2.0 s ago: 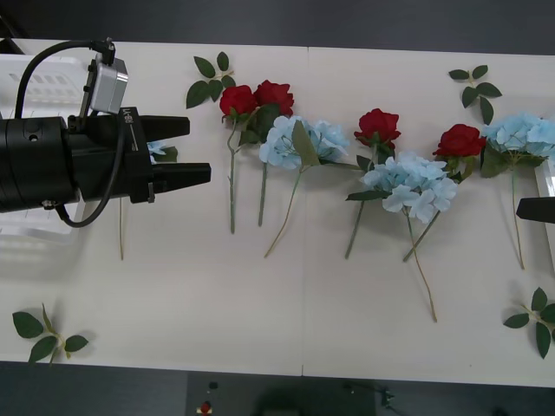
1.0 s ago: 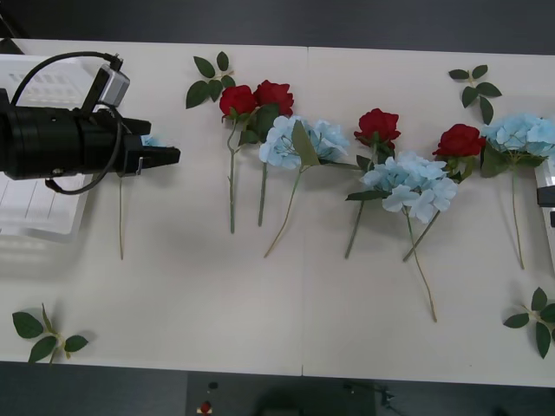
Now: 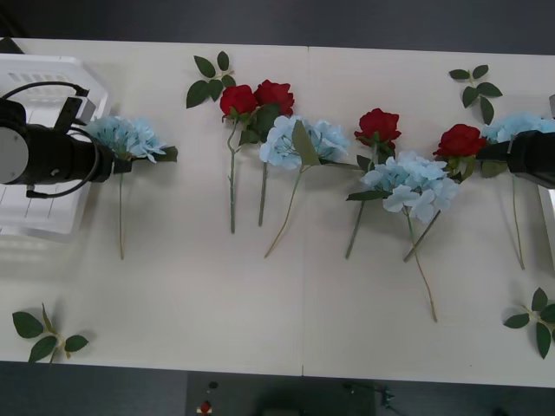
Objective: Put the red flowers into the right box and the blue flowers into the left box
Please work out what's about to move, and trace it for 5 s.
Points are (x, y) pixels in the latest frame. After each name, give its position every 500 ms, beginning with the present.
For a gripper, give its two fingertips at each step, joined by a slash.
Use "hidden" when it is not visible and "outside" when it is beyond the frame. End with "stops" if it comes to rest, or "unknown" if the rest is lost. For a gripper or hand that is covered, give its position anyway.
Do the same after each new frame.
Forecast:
blue hydrangea: (127, 160) (127, 160) (127, 160) (139, 164) (105, 91) (20, 56) (6, 95) (28, 135) stops
blue hydrangea: (518, 160) (518, 160) (518, 160) (519, 159) (519, 159) (519, 159) (519, 159) (518, 158) (514, 155) (515, 138) (515, 122)
robot's left gripper: (128, 165)/(89, 158) (140, 175)/(100, 165) (153, 187)/(118, 179) (136, 186)/(135, 186) (110, 119)/(110, 119) outside outside (21, 99)/outside (155, 127)/(117, 117) (229, 146)/(192, 129) (247, 168)/(215, 152)
robot's right gripper: (481, 154)/(516, 170) (493, 154)/(535, 165) (468, 165)/(506, 181) (467, 163)/(504, 180) (469, 163)/(506, 181) (499, 156)/(542, 169) (487, 161)/(527, 176) (474, 166)/(513, 182) (483, 172)/(500, 179) (490, 175)/(490, 175) (502, 149)/(502, 149)

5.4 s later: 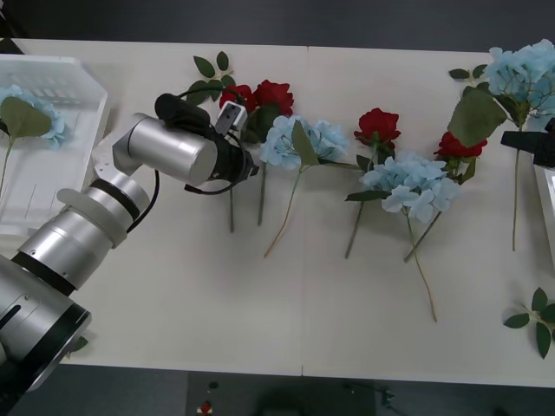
blue hydrangea: (515, 109) (487, 102) (419, 100) (346, 98) (322, 98) (319, 99) (299, 93) (183, 56) (42, 17) hidden (8, 113)
robot's left gripper: (255, 168)/(219, 153) (200, 147)/(167, 130) (178, 191)/(163, 160) (280, 233)/(276, 200) (337, 249)/(329, 216) (340, 228)/(336, 221) (334, 217)/(334, 217) (222, 154)/(221, 154) (51, 100)/(51, 100) outside outside
robot's right gripper: (505, 136)/(505, 136) (470, 137)/(470, 137) (395, 144)/(395, 143) (319, 139)/(319, 138) (301, 145)/(302, 145) (299, 150)/(300, 150) (298, 150)/(302, 143) (295, 157)/(307, 132) (373, 135)/(383, 142) (460, 116)/(471, 155) (480, 120)/(510, 151)

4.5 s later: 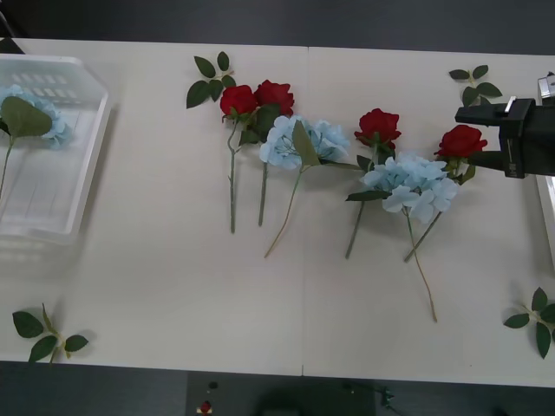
red rose: (236, 134) (236, 134) (236, 134) (236, 134) (236, 135) (238, 135) (234, 137) (215, 153) (197, 169) (191, 178) (197, 182)
red rose: (267, 130) (267, 130) (267, 130) (267, 130) (267, 130) (270, 130) (281, 132) stops
red rose: (452, 170) (452, 170) (452, 170) (452, 170) (452, 170) (452, 170) (462, 170) (500, 159) (539, 148) hidden hidden
robot's left gripper: outside outside (128, 117)/(91, 106) (215, 135)/(174, 125) (252, 175)/(216, 158) (244, 169)/(239, 167) (212, 169)/(212, 169) (183, 213)/(168, 205) (203, 180)/(164, 159) (216, 186)/(186, 173) (198, 181)/(198, 181)
robot's right gripper: (460, 116)/(471, 155) (480, 120)/(510, 151) (464, 141)/(499, 169) (454, 158)/(491, 182) (444, 162)/(483, 181) (444, 167)/(471, 179) (457, 173)/(458, 173) (452, 171)/(452, 171) (520, 137)/(521, 138) outside outside

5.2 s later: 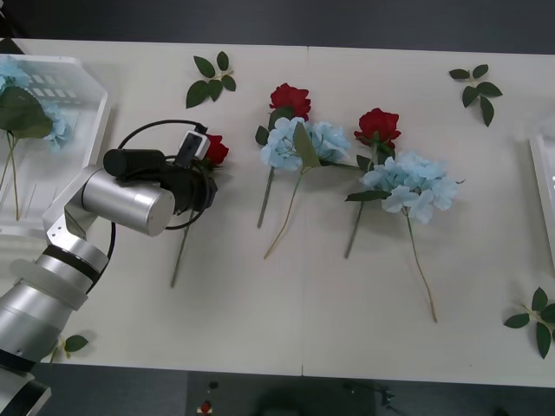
red rose: (200, 184) (205, 134) (261, 108) (317, 82) (370, 73) (390, 74) (390, 74) (389, 74) (386, 75) (383, 75) hidden
robot's left gripper: (204, 181)/(204, 181) (207, 137)/(207, 137) (198, 113)/(198, 113) (303, 87)/(302, 87) (389, 79)/(388, 79) (396, 76)/(396, 76) (396, 76)/(396, 76) (396, 76)/(395, 76) (398, 78)/(387, 75) (317, 118)/(301, 111) (225, 153)/(207, 138)
robot's right gripper: outside outside outside (523, 153)/(534, 164) (445, 184)/(455, 175) (409, 202)/(422, 187) (373, 193)/(391, 177) (352, 200)/(367, 188) (361, 191)/(361, 191) (377, 175)/(377, 175) (549, 153)/(550, 153)

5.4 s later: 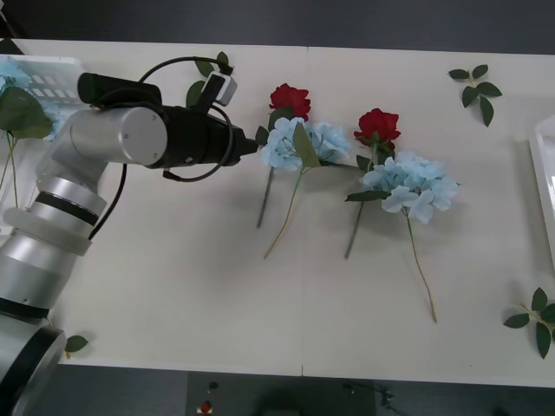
red rose: (281, 132) (281, 132) (282, 133) (286, 136) (248, 159) (211, 194) (210, 196) (211, 196) (215, 198) (223, 188) (235, 141)
blue hydrangea: (409, 206) (409, 206) (409, 206) (409, 206) (409, 206) (409, 206) (409, 206) (409, 206) (410, 206) (410, 204) (407, 194)
robot's left gripper: (258, 145)/(230, 132) (283, 180)/(256, 166) (280, 182)/(269, 175) (268, 179)/(268, 179) (224, 198)/(224, 198) (180, 240)/(172, 235) (219, 201)/(183, 183) (241, 201)/(206, 181) (233, 195)/(223, 189) (236, 184)/(236, 184) (246, 138)/(246, 138)
robot's right gripper: outside outside outside (536, 228)/outside (442, 227)/(477, 222) (404, 214)/(440, 210) (392, 222)/(429, 216) (394, 222)/(419, 218) (408, 220)/(408, 220) (406, 220)/(406, 220) (401, 205)/(408, 205)

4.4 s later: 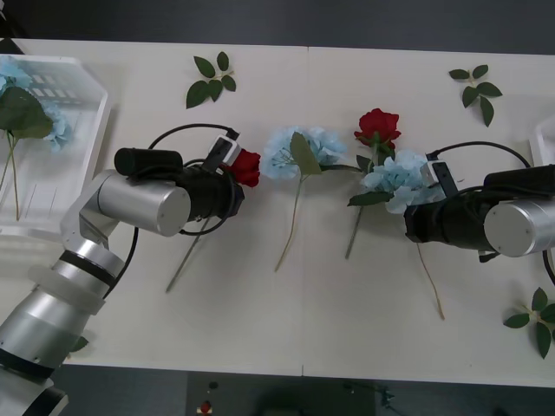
red rose: (222, 196) (226, 156) (268, 83) (356, 81) (359, 81) (359, 81) (359, 81) (359, 81) (359, 81) (358, 80) (355, 79)
blue hydrangea: (410, 206) (407, 193) stops
robot's left gripper: (234, 188)/(233, 187) (239, 149)/(239, 149) (283, 71)/(282, 71) (372, 64)/(371, 64) (374, 62)/(374, 62) (374, 62)/(373, 62) (373, 63)/(373, 63) (373, 63)/(372, 63) (373, 63)/(372, 63) (373, 63)/(372, 63) (375, 64)/(350, 73)
robot's right gripper: (408, 220)/(408, 220) (404, 209)/(405, 209) (391, 202)/(423, 204) (435, 179)/(459, 186) (491, 199)/(492, 190) (477, 238)/(471, 211) (420, 220)/(420, 197) (361, 209)/(368, 191) (339, 200)/(349, 182) (344, 191)/(346, 187) (345, 188)/(345, 188)

